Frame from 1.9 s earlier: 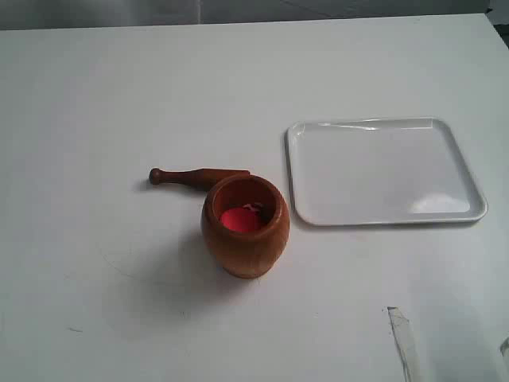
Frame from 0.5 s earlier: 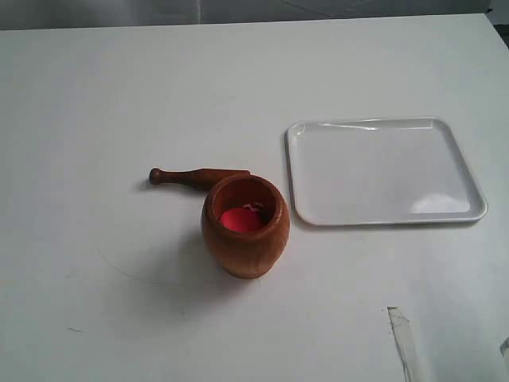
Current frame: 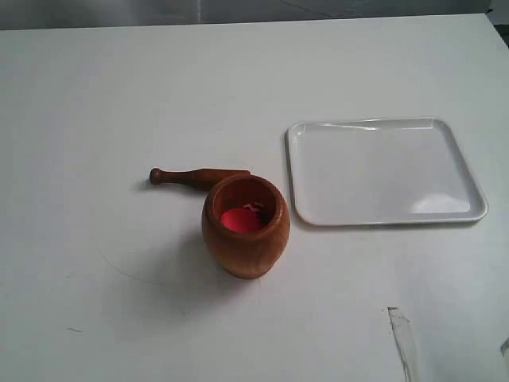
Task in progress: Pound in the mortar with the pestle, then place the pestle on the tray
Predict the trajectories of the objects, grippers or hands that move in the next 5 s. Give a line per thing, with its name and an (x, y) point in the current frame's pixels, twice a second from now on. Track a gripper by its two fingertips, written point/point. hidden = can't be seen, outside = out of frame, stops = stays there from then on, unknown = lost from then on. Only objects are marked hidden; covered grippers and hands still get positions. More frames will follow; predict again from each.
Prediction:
brown wooden pestle: (201, 179) (201, 179) (201, 179) (201, 179) (201, 179) (201, 179) (202, 180) (204, 177) (209, 134) (214, 92) (238, 52)
robot's right gripper: outside outside outside outside (178, 123)/(178, 123) (156, 173)/(163, 151) (167, 190)/(175, 154) (177, 184)/(180, 171) (152, 36)/(160, 19) (138, 22)/(153, 4) (184, 51)/(199, 31)

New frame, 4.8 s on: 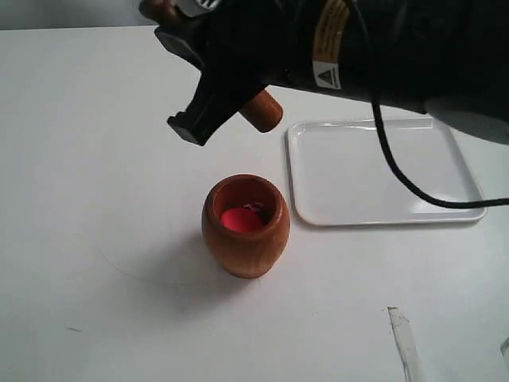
brown wooden pestle: (216, 67) (270, 31) (304, 23) (255, 130) (227, 170) (222, 157) (221, 142) (223, 170) (221, 123) (221, 132) (222, 141)
robot's right gripper: (164, 36)/(179, 15) outside outside (225, 84)/(244, 68) (189, 144)/(205, 130) (193, 124)/(209, 110) (180, 109)/(198, 93) (190, 144)/(205, 131) (184, 72)/(204, 56) (187, 159)/(202, 145) (185, 79)/(204, 63)

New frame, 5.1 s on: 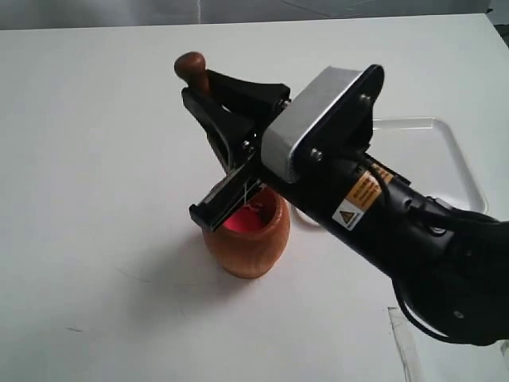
brown wooden pestle: (222, 143) (220, 181) hidden (412, 158) (379, 165) (355, 175) (349, 178) (346, 179) stops
robot's right gripper: (185, 94)/(203, 78) (188, 155)/(202, 141) (255, 10)/outside (389, 84)/(408, 74) (356, 138)/(369, 130) (326, 153)/(338, 146) (320, 99)/(344, 89) (495, 71)/(495, 71) (487, 265)/(487, 265) (489, 268)/(489, 268) outside

